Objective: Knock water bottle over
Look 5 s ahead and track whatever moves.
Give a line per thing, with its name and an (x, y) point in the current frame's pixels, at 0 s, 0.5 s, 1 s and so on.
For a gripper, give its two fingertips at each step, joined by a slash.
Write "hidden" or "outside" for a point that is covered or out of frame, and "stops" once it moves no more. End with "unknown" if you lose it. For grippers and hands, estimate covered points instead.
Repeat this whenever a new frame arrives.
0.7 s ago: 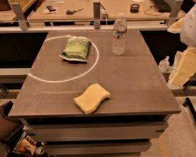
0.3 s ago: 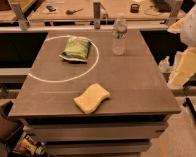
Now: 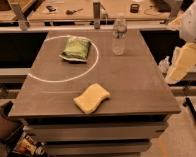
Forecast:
clear plastic water bottle: (119, 35) (119, 35) (119, 35) (119, 35) (119, 35) (119, 35) (119, 35) (116, 36) (113, 37) stops
robot gripper: (168, 81)/(168, 27) (162, 70)/(167, 22) (155, 59)/(167, 17) (146, 50)/(165, 14) (132, 45)/(151, 17) (116, 44)/(131, 23) (110, 43)/(122, 25) (109, 40)/(117, 28) (108, 37)/(112, 30) stops

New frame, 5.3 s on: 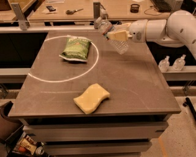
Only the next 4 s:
clear plastic water bottle: (113, 36) (115, 33) (116, 39) (116, 47) (116, 53) stops
robot gripper: (108, 35)/(112, 29) (110, 32)/(113, 27) (110, 38)/(112, 33) (110, 47)/(112, 41) (109, 55)/(111, 48) (109, 55)/(111, 48) (109, 55)/(111, 48) (108, 57)/(111, 48) (107, 62)/(112, 47)

